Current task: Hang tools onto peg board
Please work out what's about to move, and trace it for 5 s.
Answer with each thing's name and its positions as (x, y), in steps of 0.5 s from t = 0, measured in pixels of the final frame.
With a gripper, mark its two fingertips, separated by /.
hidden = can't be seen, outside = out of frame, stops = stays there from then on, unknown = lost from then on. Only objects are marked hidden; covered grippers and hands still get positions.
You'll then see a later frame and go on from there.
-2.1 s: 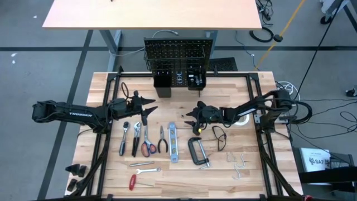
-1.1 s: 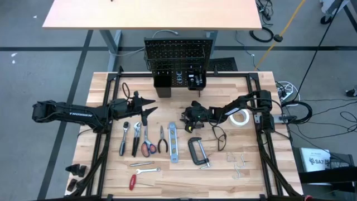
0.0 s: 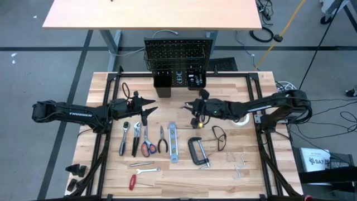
small metal socket: (182, 108) (195, 92) (197, 82) hidden hidden hidden (192, 79) stops
robot's left gripper: (156, 101)/(158, 107) (156, 102)/(158, 108) (156, 102)/(158, 108) (156, 102)/(158, 108) (156, 102)/(158, 108) (157, 104)/(159, 110) (158, 109)/(159, 115) (144, 118)/(148, 122) (140, 124)/(144, 127) (133, 130)/(138, 134) (130, 133)/(135, 137)
robot's right gripper: (184, 105)/(185, 104) (194, 93)/(195, 91) (196, 83)/(197, 82) (193, 79)/(194, 78) (191, 81)/(194, 76) (197, 83)/(200, 77) (197, 104)/(199, 97) (187, 117)/(188, 110) (184, 119)/(185, 112) stops

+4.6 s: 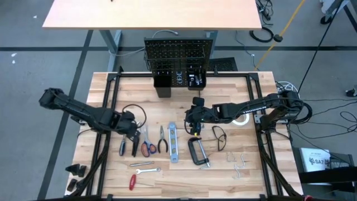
ratchet wrench: (124, 138) (124, 138) (124, 138) (124, 138) (124, 138) (125, 136) (133, 128) (138, 120) (145, 113) (147, 105) (139, 87)
robot's left gripper: (129, 129)/(133, 133) (131, 133)/(136, 137) (123, 131)/(129, 135) (123, 133)/(128, 136) (123, 135)/(128, 138) (129, 134)/(129, 134) (137, 126)/(137, 126) (145, 117)/(145, 117) (148, 110)/(149, 110) (149, 104)/(149, 104) (141, 84)/(141, 85)
robot's right gripper: (184, 119)/(185, 113) (184, 119)/(185, 113) (184, 119)/(185, 113) (185, 119)/(186, 113) (185, 119)/(186, 113) (185, 119)/(186, 113) (187, 120)/(188, 113) (189, 118)/(190, 111) (198, 111)/(199, 104) (198, 114)/(198, 107) (196, 115)/(197, 108)

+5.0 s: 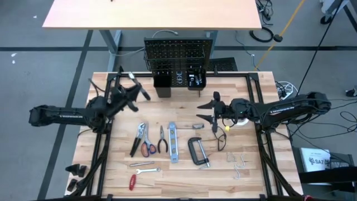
ratchet wrench: (139, 87) (143, 79) (147, 71) (150, 71) (152, 73) (154, 75) (156, 78) (158, 80) (158, 82) stops
robot's left gripper: (141, 84)/(141, 85) (137, 71)/(138, 71) (146, 67)/(147, 67) (151, 70)/(151, 70) (153, 70)/(153, 70) (157, 73)/(157, 74) (156, 73)/(158, 75) (156, 74)/(160, 77) (154, 74)/(160, 78) (147, 71)/(153, 76) (151, 96)/(153, 103)

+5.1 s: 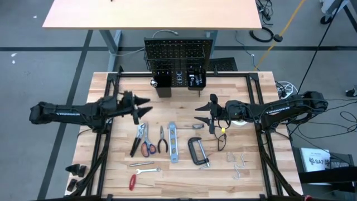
robot's left gripper: (150, 100)/(153, 108) (149, 121)/(151, 128) (149, 128)/(151, 136) (149, 127)/(151, 136) (143, 130)/(147, 137) (142, 139)/(148, 145) (141, 144)/(144, 151) (148, 162)/(147, 171) (151, 169)/(151, 176) (152, 166)/(152, 171) (153, 168)/(153, 168)
robot's right gripper: (194, 117)/(195, 110) (194, 117)/(195, 110) (195, 129)/(194, 123) (191, 138)/(190, 131) (178, 142)/(178, 135) (177, 146)/(177, 139) (179, 148)/(179, 141) stops

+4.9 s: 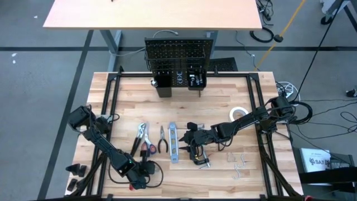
silver combination wrench: hidden (159, 171) (163, 176) (163, 176) (163, 176) (163, 176) (164, 178) (168, 174) stops
robot's left gripper: (152, 168)/(152, 168) (156, 162)/(156, 162) (156, 171)/(156, 171) (160, 173)/(158, 177) (161, 171)/(159, 177) (163, 175)/(160, 180) (165, 173)/(163, 178) (169, 168)/(167, 174) stops
robot's right gripper: (179, 148)/(179, 141) (179, 149)/(179, 142) (179, 149)/(179, 142) (179, 150)/(179, 143) (179, 149)/(179, 143) (179, 149)/(179, 143) (179, 149)/(179, 143) (180, 151)/(180, 144) (182, 152)/(182, 145) (183, 157)/(182, 150) (186, 165)/(184, 159)

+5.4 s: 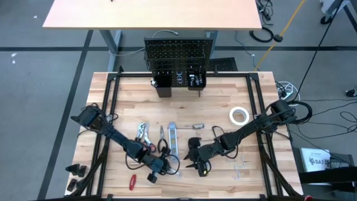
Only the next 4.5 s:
silver combination wrench: (170, 170) (173, 164) (175, 162) (176, 164) (176, 166) (177, 165) (178, 165) stops
robot's left gripper: (170, 168)/(170, 169) (174, 162)/(174, 162) (174, 163)/(174, 163) (174, 164)/(174, 164) (173, 166)/(173, 166) (176, 167)/(176, 167) (172, 162)/(171, 165) (171, 162)/(170, 167) (172, 162)/(170, 167) (169, 164)/(168, 169)
robot's right gripper: (186, 167)/(184, 161) (186, 169)/(185, 162) (185, 169)/(184, 162) (183, 169)/(183, 163) (187, 166)/(187, 163) (187, 164)/(187, 163) (185, 163)/(185, 163) (185, 162)/(185, 162) (189, 159)/(189, 159) (189, 159)/(189, 159)

